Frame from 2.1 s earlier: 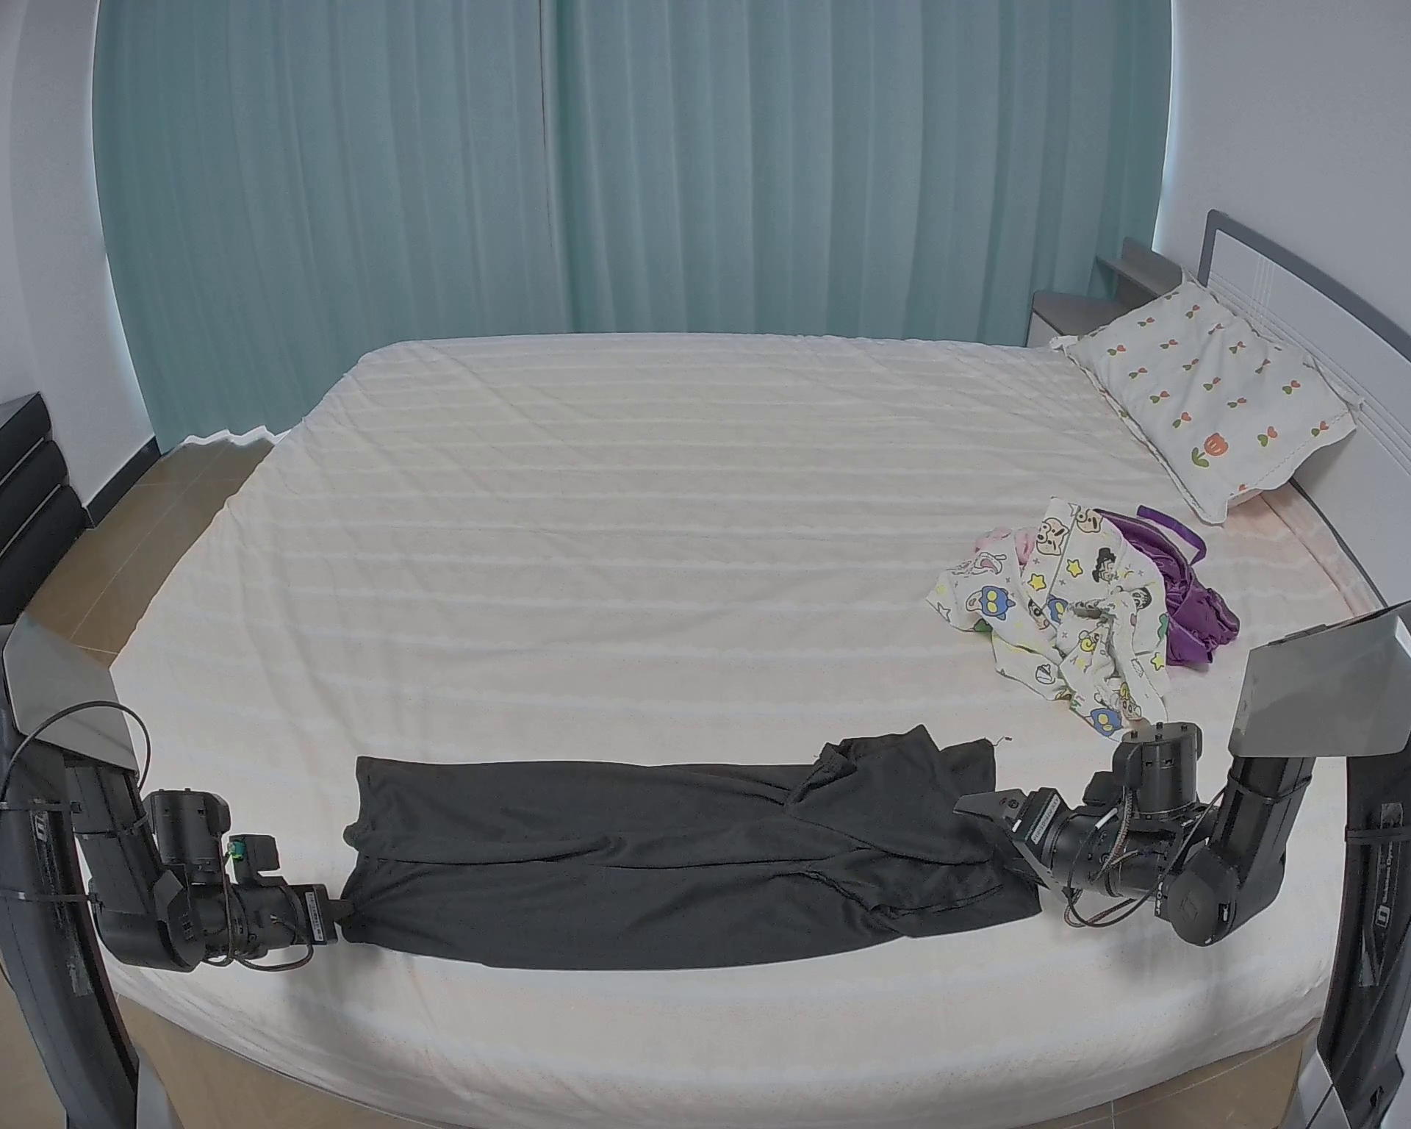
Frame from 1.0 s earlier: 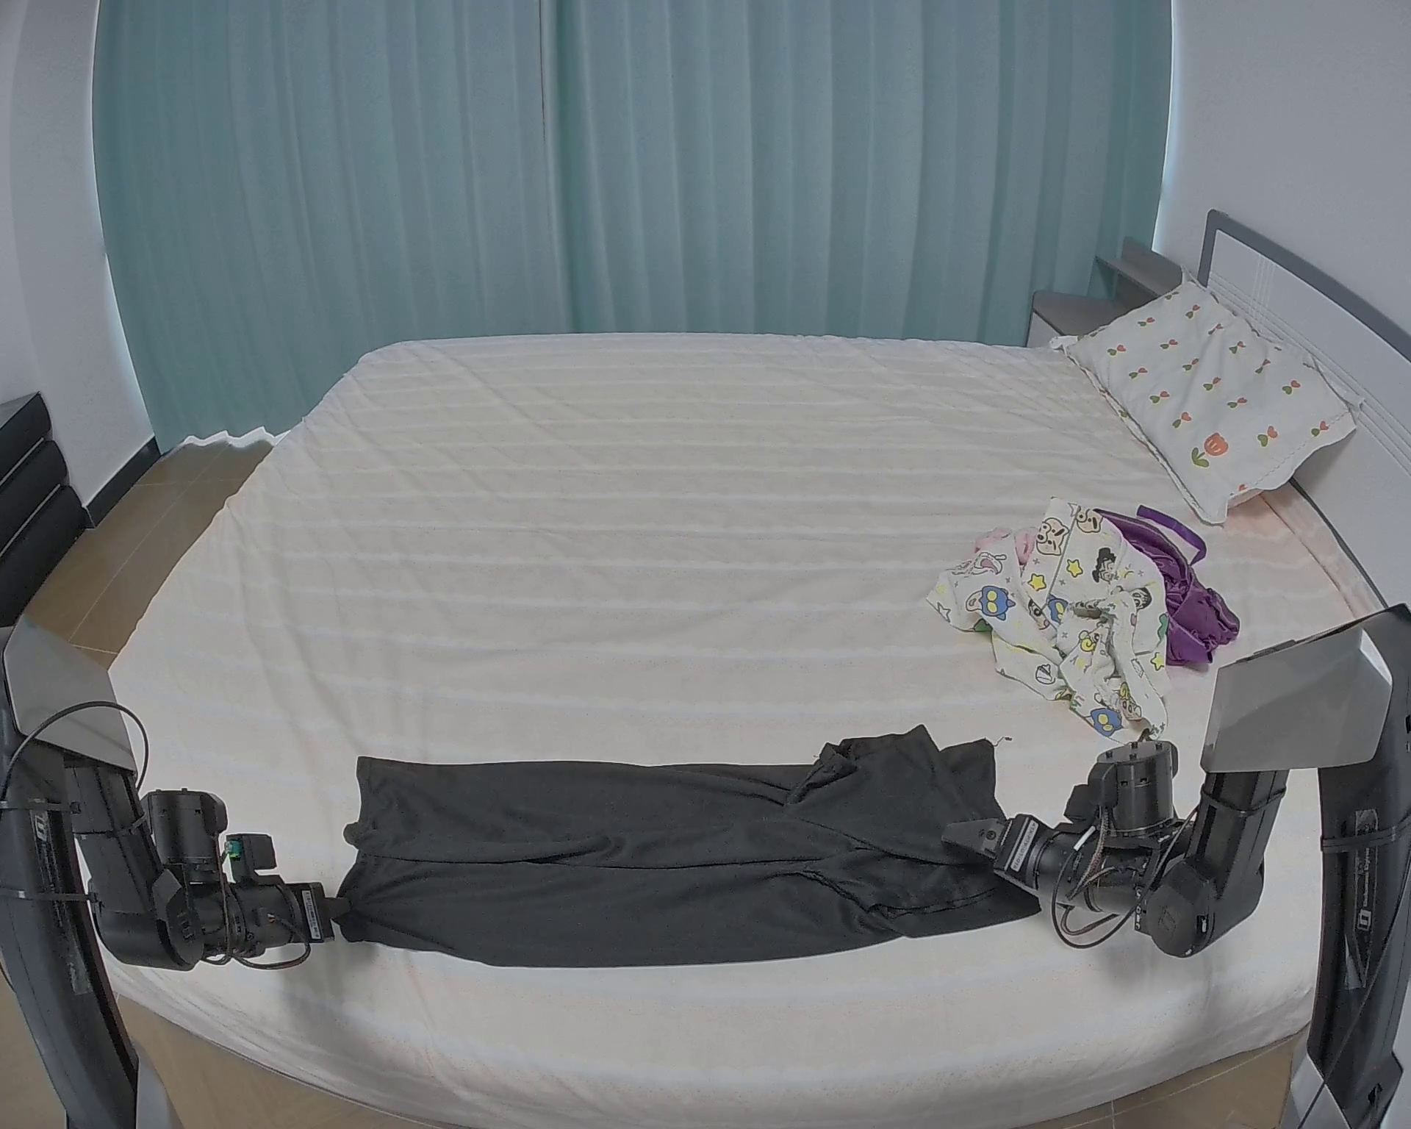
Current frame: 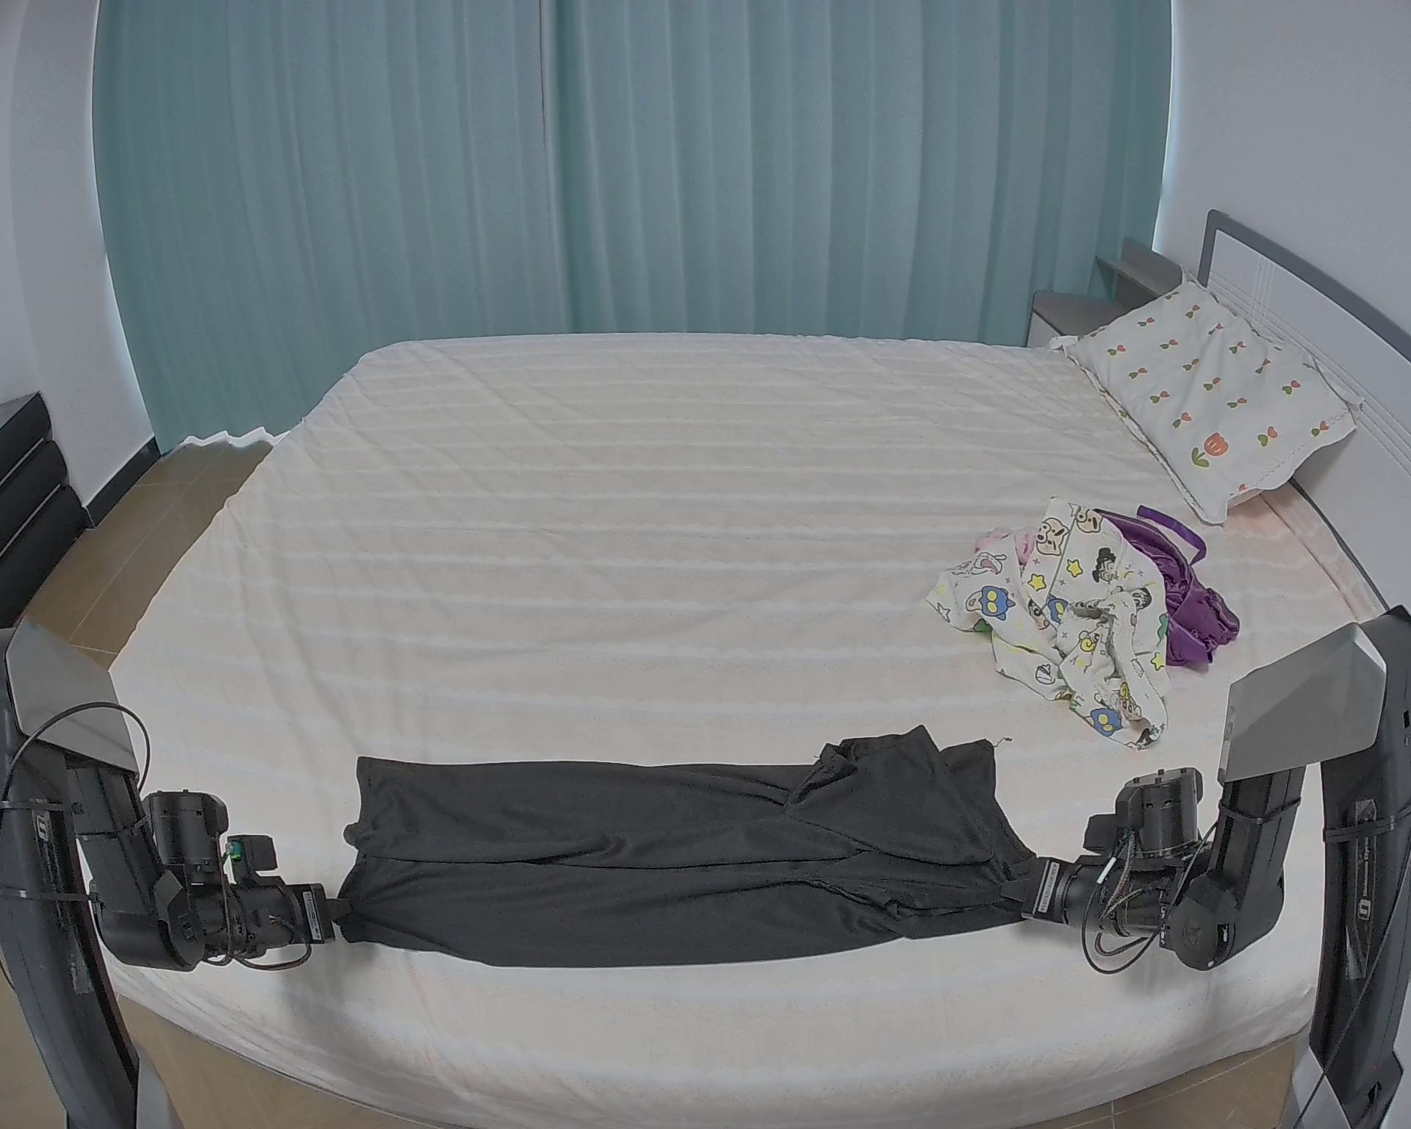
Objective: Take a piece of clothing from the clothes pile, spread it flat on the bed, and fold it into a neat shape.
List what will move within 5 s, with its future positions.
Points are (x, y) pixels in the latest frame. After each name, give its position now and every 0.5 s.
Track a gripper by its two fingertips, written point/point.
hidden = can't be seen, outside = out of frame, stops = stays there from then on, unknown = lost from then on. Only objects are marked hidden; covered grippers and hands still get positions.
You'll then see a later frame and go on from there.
robot's left gripper: (342, 904)/(346, 904) (333, 904)/(342, 904) (299, 886)/(358, 872) (317, 801)/(372, 759) (341, 783)/(399, 742) (354, 795)/(415, 756) (359, 782)/(398, 758) (371, 771)/(374, 768) (365, 772)/(369, 770) (365, 776)/(373, 770) (343, 796)/(400, 750)
robot's right gripper: (1006, 886)/(1009, 887) (1006, 893)/(1015, 895) (993, 849)/(1057, 870) (980, 758)/(1040, 790) (933, 738)/(995, 769) (935, 745)/(997, 775) (942, 750)/(982, 769) (974, 735)/(977, 736) (980, 705)/(982, 707) (967, 699)/(989, 714) (952, 694)/(1006, 736)

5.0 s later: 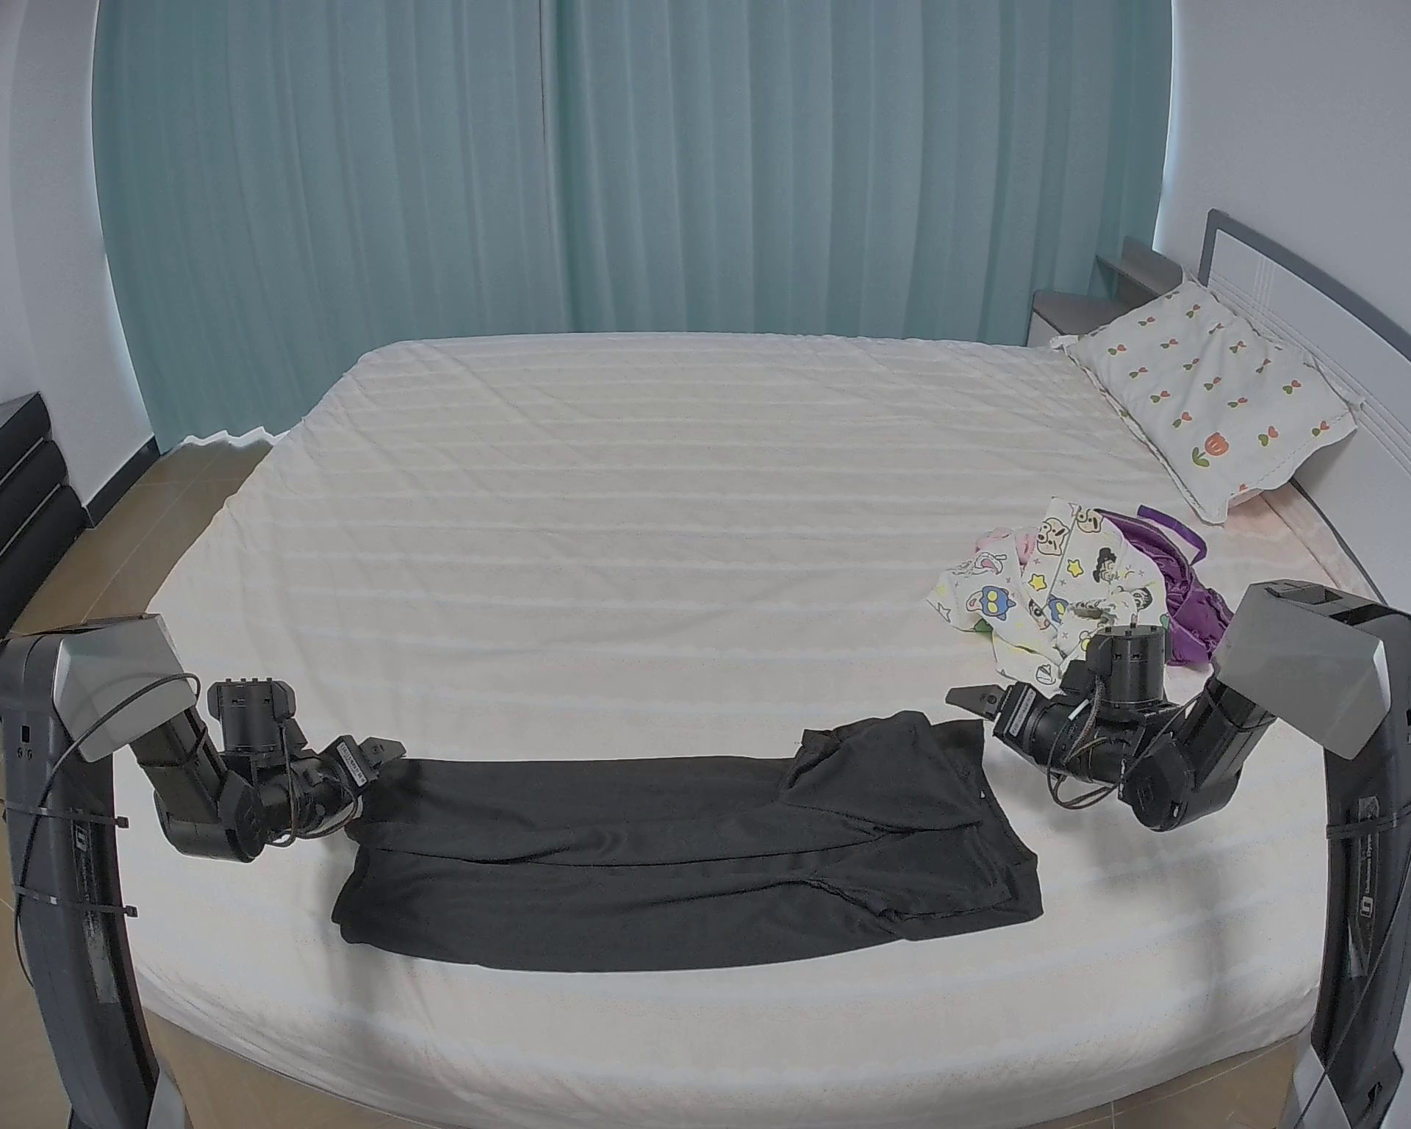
robot's left gripper: (343, 796)/(400, 750) (345, 796)/(398, 744) (345, 795)/(397, 743) (345, 795)/(398, 744) (345, 794)/(397, 743) (329, 774)/(374, 717) stops
robot's right gripper: (952, 694)/(1006, 736) (914, 734)/(981, 752) (940, 774)/(944, 775) (965, 813)/(968, 814) (938, 778)/(1003, 791) (865, 729)/(936, 759) (811, 758)/(884, 787) (777, 726)/(849, 757) (772, 706)/(841, 740) (750, 702)/(823, 738) (743, 657)/(808, 705)

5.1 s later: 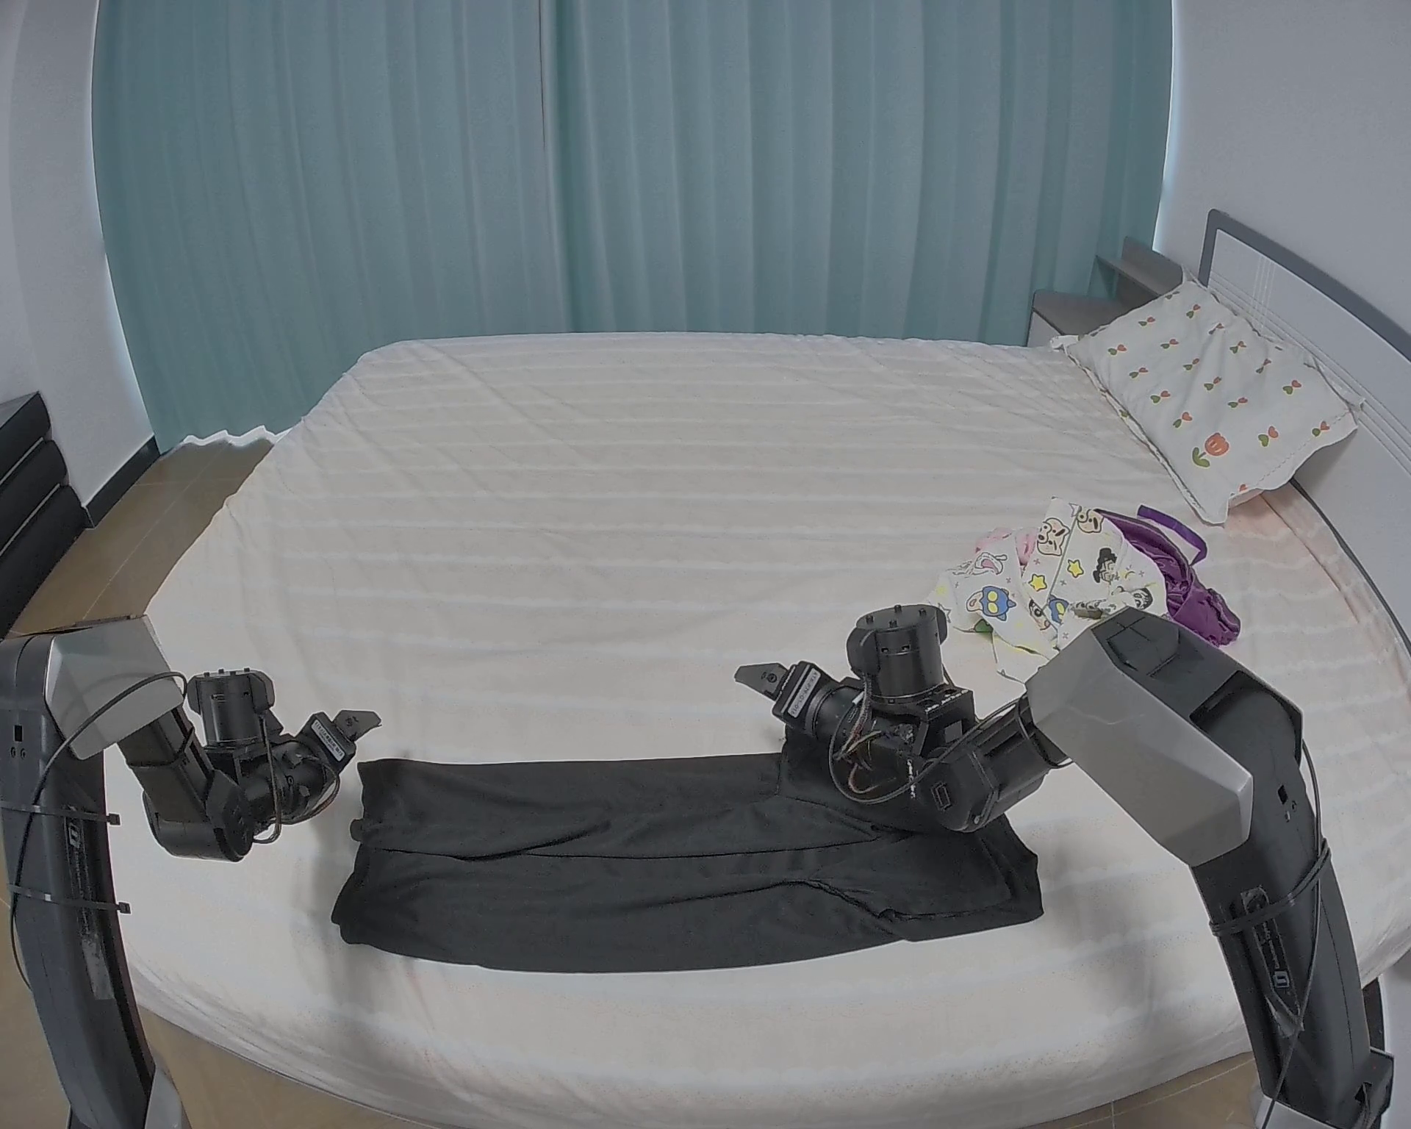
robot's left gripper: (329, 778)/(375, 721) (329, 778)/(375, 721) (329, 778)/(375, 721) (329, 778)/(375, 721) (330, 778)/(375, 721) (330, 779)/(375, 722) (356, 774)/(409, 723) (382, 765)/(386, 762) (379, 763)/(382, 760) (375, 760)/(378, 756) (366, 769)/(387, 752)
robot's right gripper: (745, 670)/(811, 718) (812, 675)/(883, 714) (873, 712)/(947, 740) (920, 758)/(938, 764) (958, 780)/(962, 782) (939, 772)/(998, 792) (946, 717)/(1009, 767) (935, 707)/(995, 757) (955, 716)/(958, 719) (960, 684)/(963, 687) (955, 689)/(961, 694)

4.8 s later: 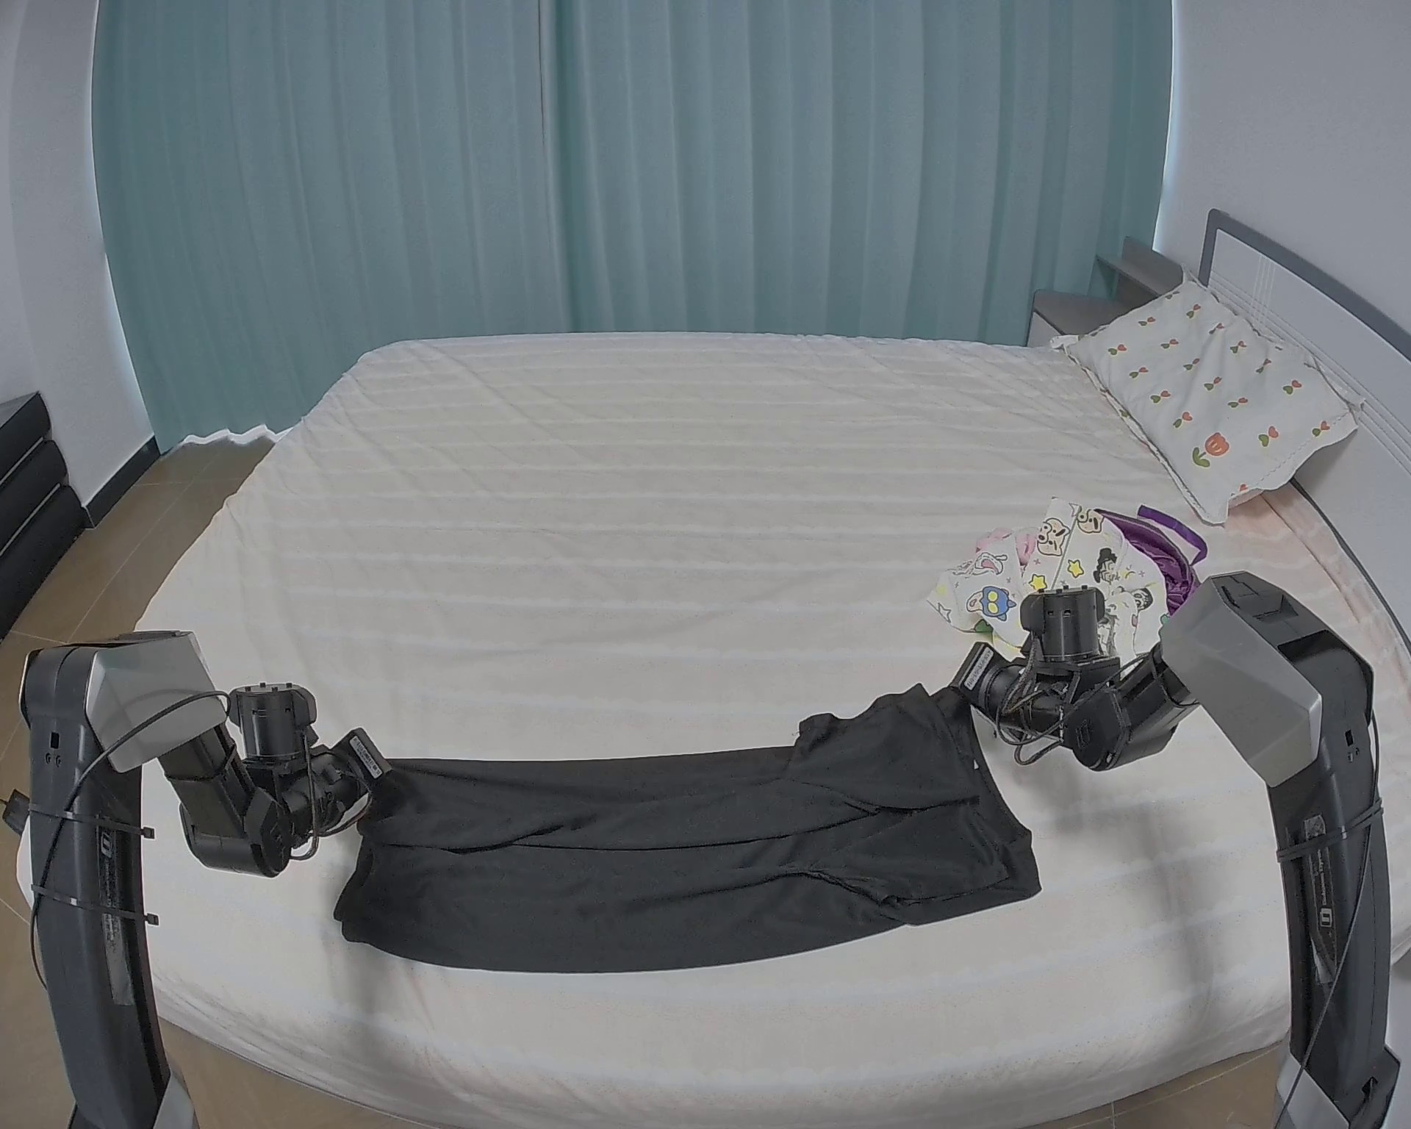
black trousers: (701, 842) (701, 842) (701, 842) (701, 898) (701, 920) (701, 916) (701, 915) (699, 915) (683, 911) (652, 912) (624, 913)
robot's left gripper: (375, 761)/(378, 758) (347, 783)/(402, 735) (319, 739)/(373, 686) (311, 775)/(355, 707) (319, 850)/(386, 822) (329, 883)/(406, 869) (356, 896)/(437, 889) (382, 902)/(411, 899) (359, 876)/(365, 875) (296, 846)/(302, 844) (296, 836)/(302, 834)
robot's right gripper: (960, 681)/(963, 683) (940, 671)/(995, 718) (992, 731)/(1051, 785) (1004, 754)/(1050, 819) (1001, 773)/(1048, 837) (998, 775)/(1045, 839) stops

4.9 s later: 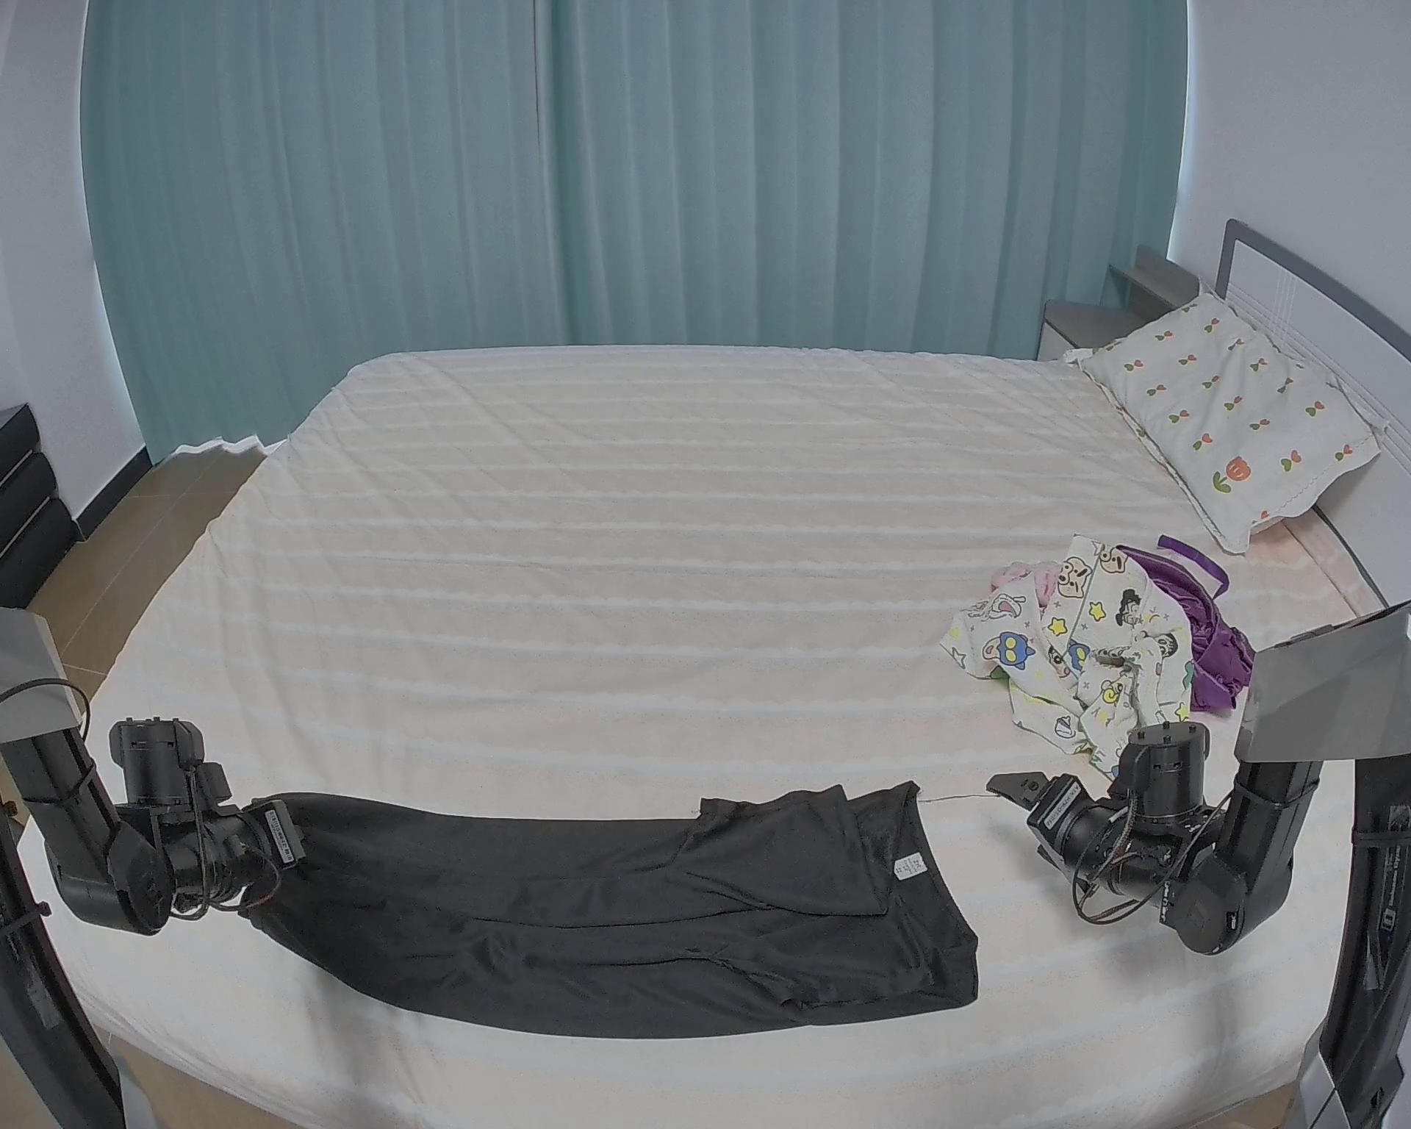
black trousers: (626, 913) (617, 915) (607, 921) (585, 930) (563, 929) (569, 896) (575, 864) (547, 862) (514, 872) (505, 878) (504, 859)
robot's left gripper: (290, 835)/(296, 833) (339, 842)/(346, 840) (416, 864)/(424, 864) (504, 857)/(513, 856) (549, 878)/(558, 877) (548, 880)/(557, 879) (561, 840)/(570, 838) (590, 828)/(599, 826) (587, 833)/(637, 821) (591, 815)/(683, 754) (519, 872)/(592, 797)

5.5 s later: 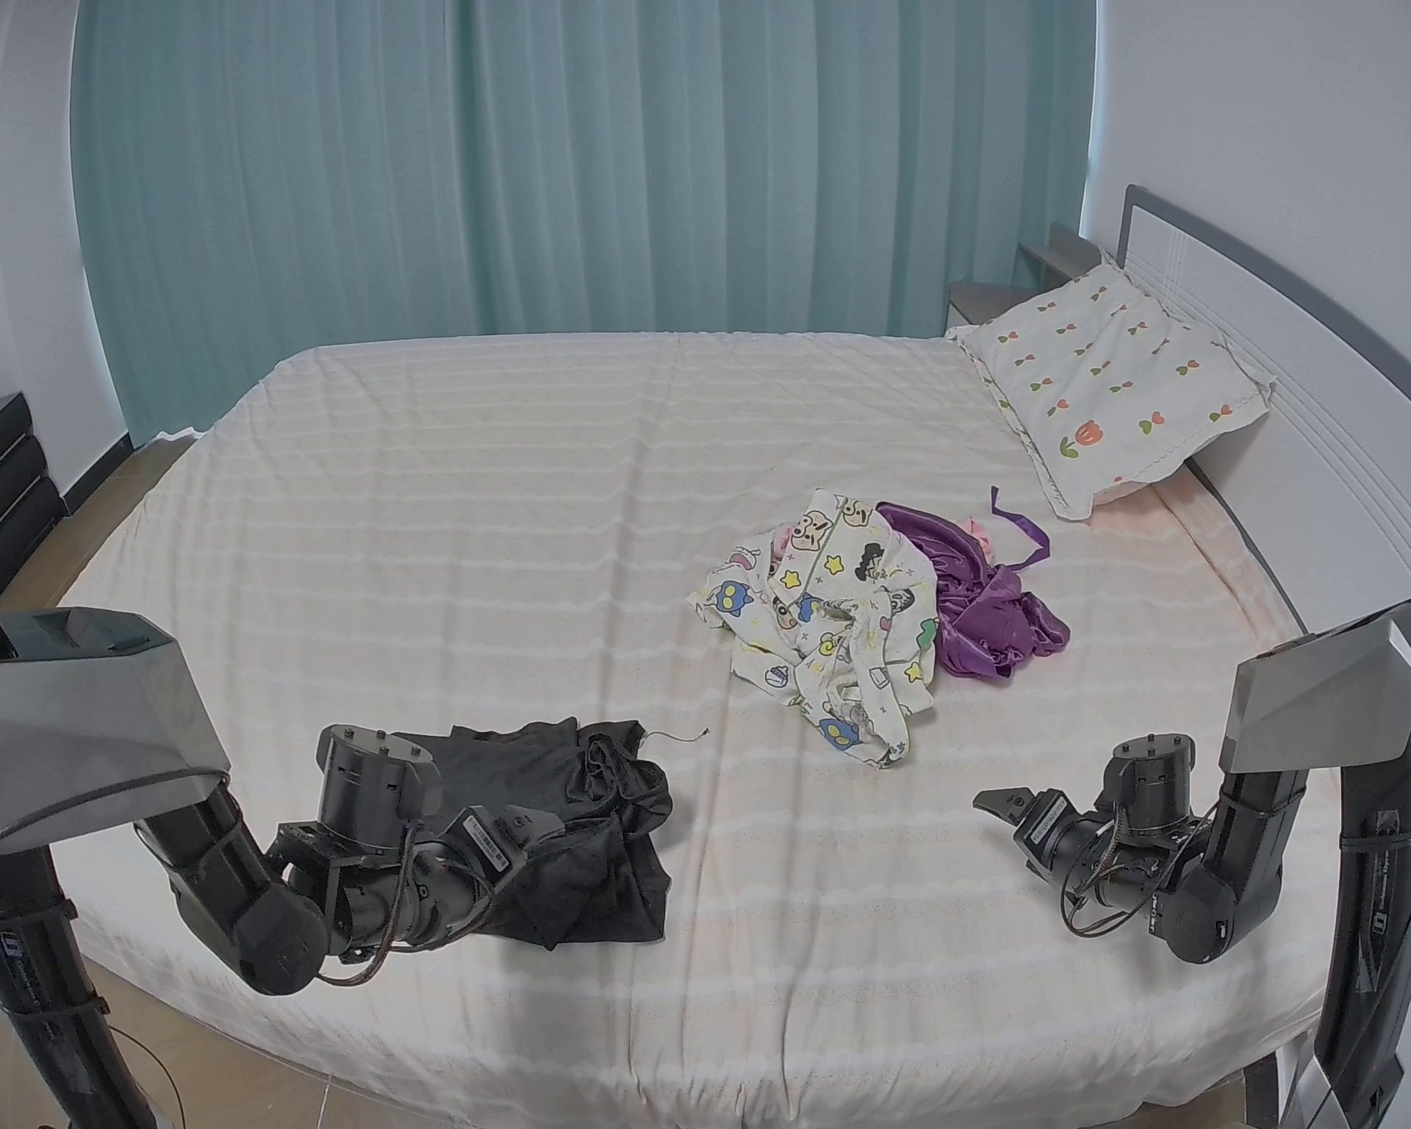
black trousers: (503, 836) (555, 836) (621, 836) (723, 838) (747, 842) (755, 848) (761, 851) stops
robot's left gripper: (485, 897)/(555, 826) (442, 872)/(496, 792) (418, 863)/(468, 784) (404, 896)/(454, 817) (393, 904)/(431, 819) stops
robot's right gripper: (981, 798)/(1031, 859) (970, 786)/(1025, 843) (909, 794)/(988, 833) (829, 808)/(928, 821) (771, 850)/(880, 850) (811, 887)/(834, 883) (907, 900)/(912, 899) (931, 905)/(1007, 900) (917, 777)/(1004, 792) (851, 753)/(934, 770) (905, 739)/(910, 741)

